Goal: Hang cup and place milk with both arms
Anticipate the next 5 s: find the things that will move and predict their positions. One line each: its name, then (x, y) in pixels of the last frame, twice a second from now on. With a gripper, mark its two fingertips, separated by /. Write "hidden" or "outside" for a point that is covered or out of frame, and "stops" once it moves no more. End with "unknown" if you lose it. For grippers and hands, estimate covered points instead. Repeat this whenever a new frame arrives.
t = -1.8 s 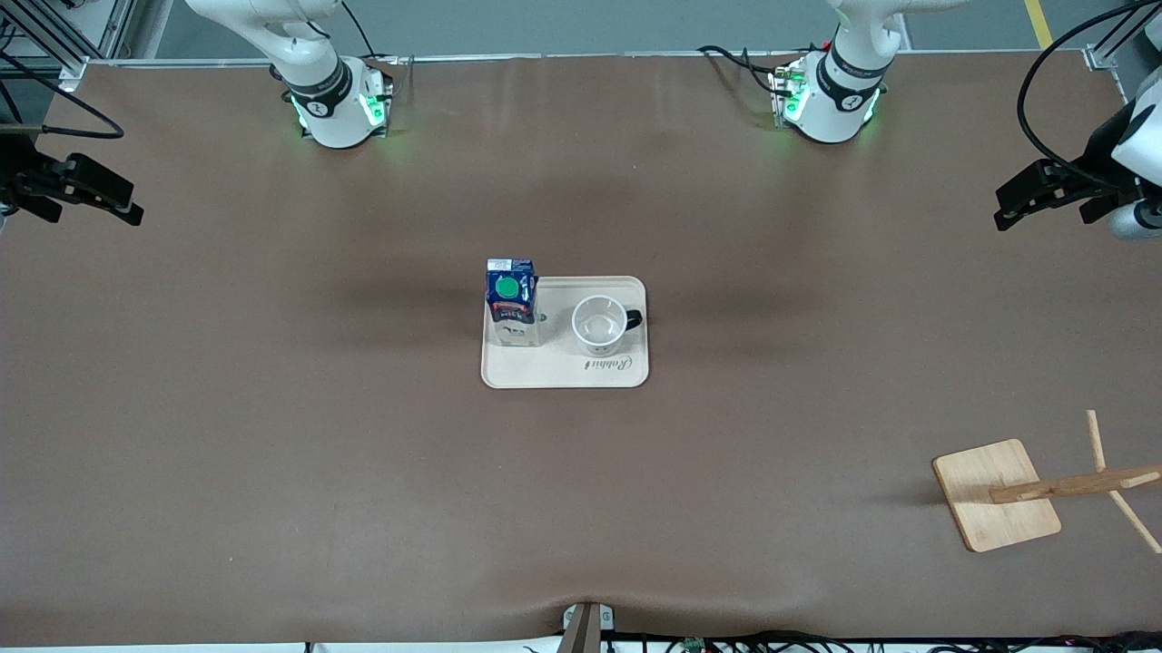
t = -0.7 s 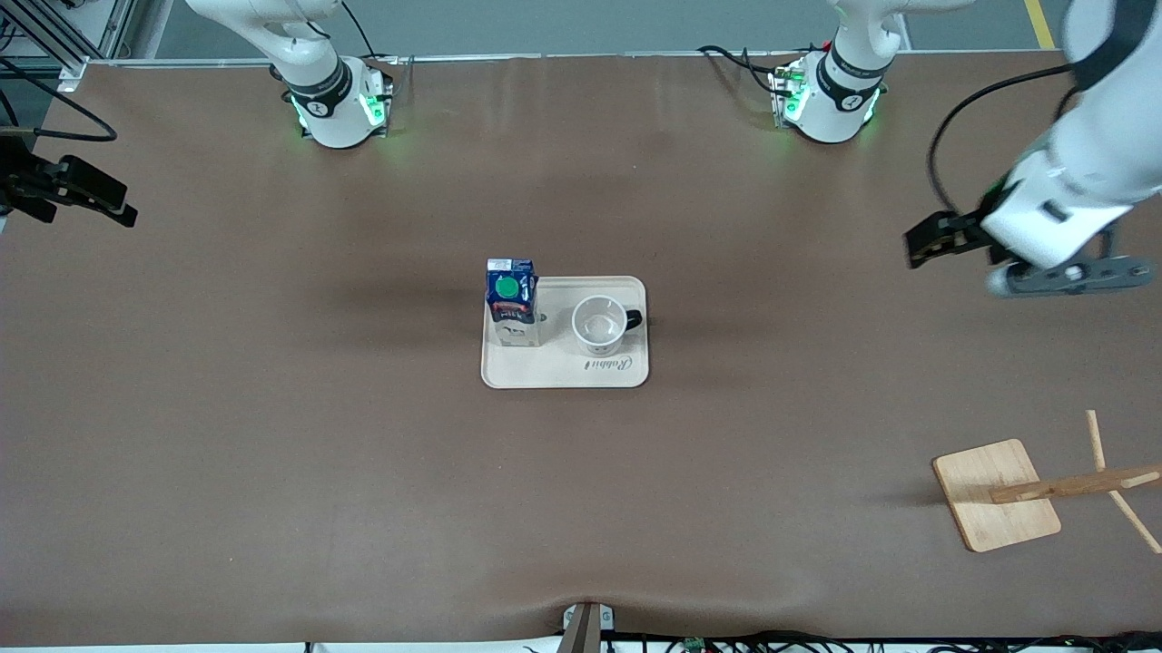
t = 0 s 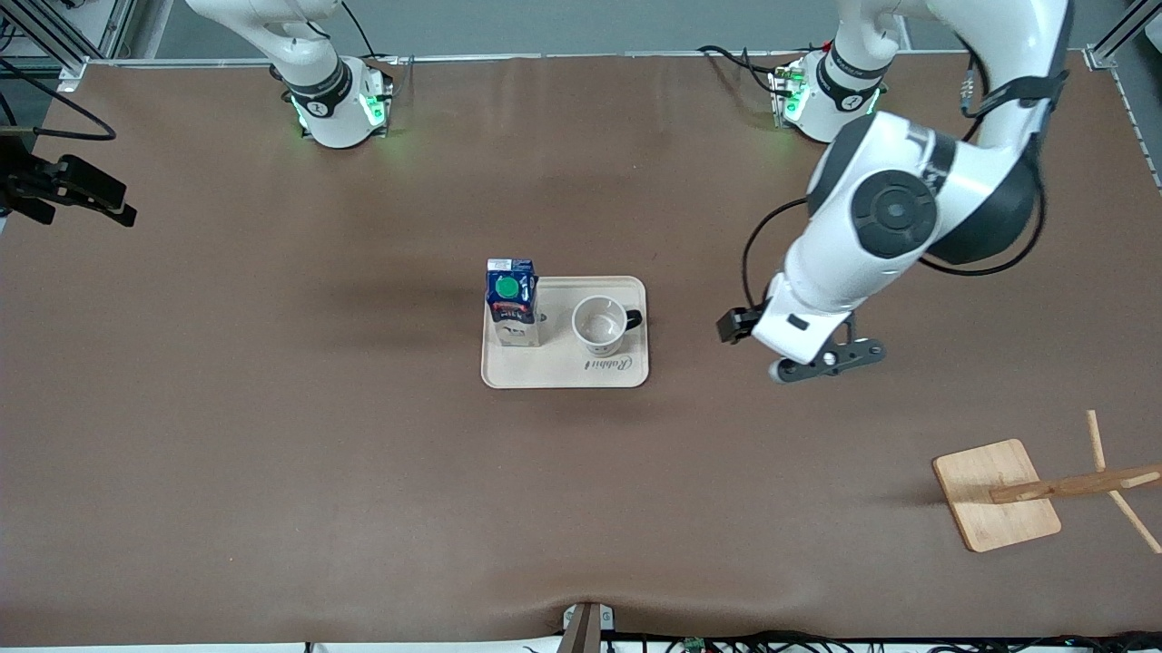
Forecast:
robot's left gripper: (733, 338)/(792, 324) (654, 343)/(703, 319) (612, 337)/(652, 304) (596, 325)/(621, 297) (592, 324)/(614, 298) (592, 325)/(612, 300) (589, 335)/(609, 309) (590, 334)/(603, 307) (590, 334)/(605, 307) (571, 315)/(598, 300) (566, 327)/(597, 319)
robot's right gripper: (56, 218)/(132, 220) (98, 257)/(168, 251) (105, 282)/(174, 274) (165, 315)/(229, 304) (219, 315)/(280, 311) (244, 307)/(304, 308) (247, 306)/(307, 309) (255, 304)/(315, 307) stops

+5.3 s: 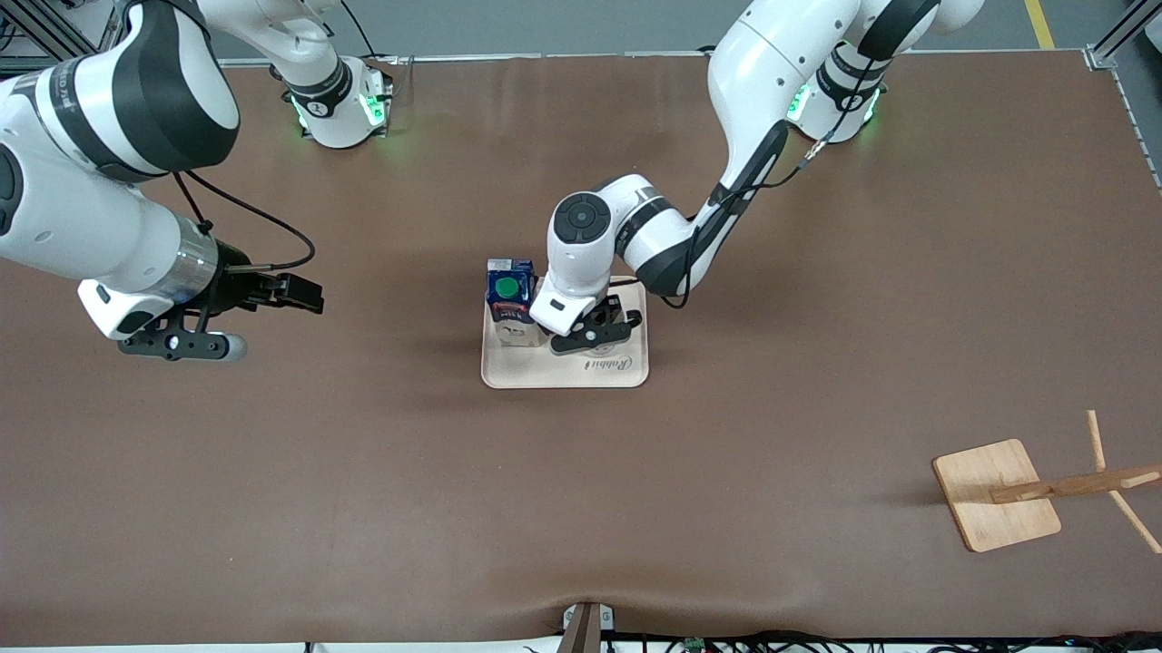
white smiley mug: (601, 325) (603, 334) (609, 340) (709, 355) (810, 370) (901, 385) (983, 401) (1064, 417) (1079, 432) (1069, 444) (1071, 453)
blue and white milk carton: (512, 303) (512, 303) (512, 303) (512, 303) (512, 303) (512, 303) (512, 303) (512, 303) (514, 306) (517, 309) (461, 322)
robot's left gripper: (563, 335)/(592, 329) (574, 336)/(578, 336) (576, 336)/(579, 335) (660, 340)/(665, 340) (790, 358)/(794, 358) (868, 363)/(872, 366) (950, 365)/(953, 368) (1024, 373)/(1028, 377) (1040, 388)/(1045, 391) (1028, 406)/(1033, 409) (1038, 419)/(1043, 422)
robot's right gripper: (258, 304)/(318, 306) (258, 304)/(318, 306) (263, 303)/(324, 305) (349, 310)/(411, 304) (426, 317)/(483, 310) (458, 304)/(513, 294) (487, 289)/(540, 278) (480, 291)/(532, 280) (477, 289)/(530, 278) (489, 289)/(529, 282) (424, 299)/(464, 300)

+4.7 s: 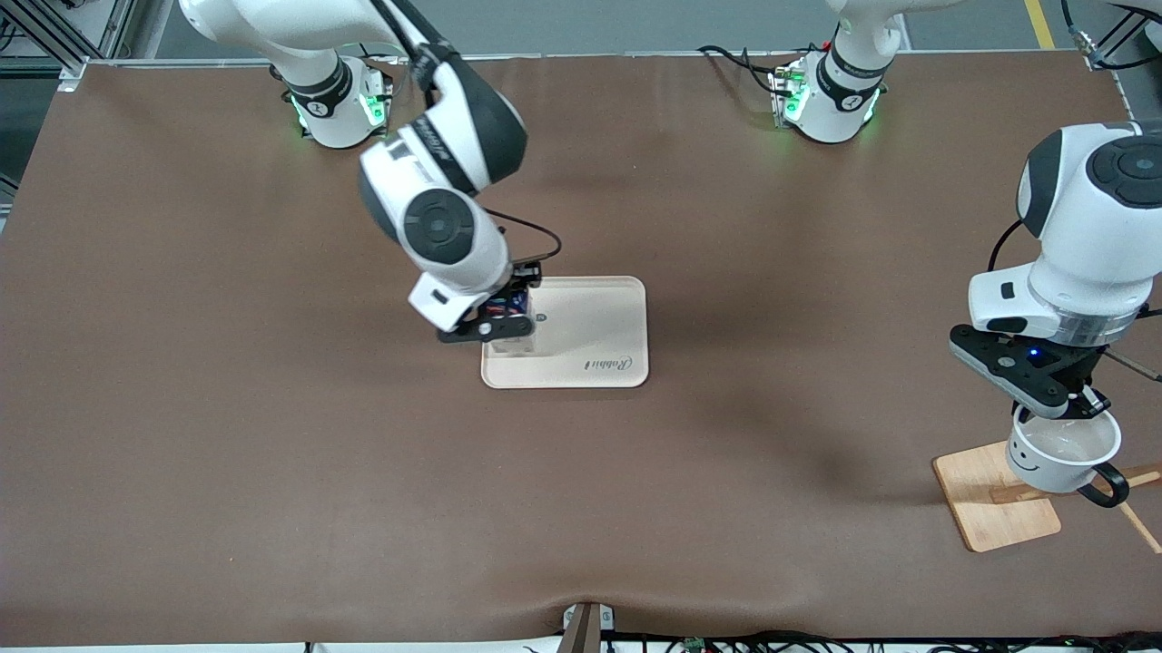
white smiley mug: (1064, 452) (1077, 453) (1085, 451) (1089, 449) (1087, 464) (1102, 506) (1094, 497) (1086, 484) stops
blue and white milk carton: (510, 310) (418, 332) (320, 335) (242, 335) (221, 336) (223, 337) (222, 336) (223, 330) stops
robot's left gripper: (1022, 414)/(1026, 417) (1033, 420)/(1038, 423) (1041, 417)/(1045, 420) (1048, 415)/(1052, 418) (1048, 412)/(1055, 417) (1035, 402)/(1083, 433) (1002, 386)/(1075, 429) (973, 337)/(1051, 362) (1008, 304)/(1092, 324) (1029, 272)/(1115, 272) (1054, 244)/(1143, 237)
robot's right gripper: (483, 290)/(520, 286) (381, 310)/(422, 311) (253, 328)/(293, 327) (194, 322)/(234, 322) (160, 333)/(198, 329) (176, 328)/(211, 324) (176, 326)/(211, 322) (157, 326)/(210, 320) (141, 342)/(199, 334) (78, 387)/(148, 375) (24, 348)/(107, 332)

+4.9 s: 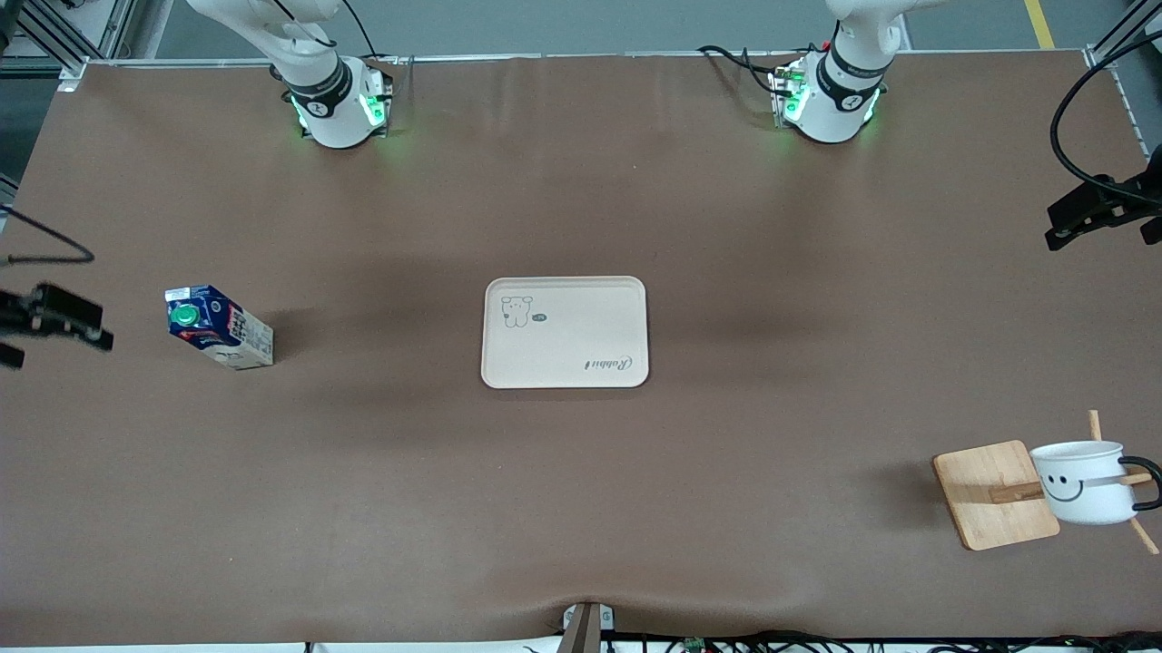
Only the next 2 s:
robot's left gripper: (1052, 244)/(1140, 238) (1041, 221)/(1127, 214) (1018, 193)/(1098, 180) (1003, 189)/(1084, 178) (987, 194)/(1065, 187)
robot's right gripper: (24, 363)/(107, 347) (20, 240)/(103, 224) (53, 206)/(128, 193) (61, 201)/(136, 200) (43, 202)/(120, 203)

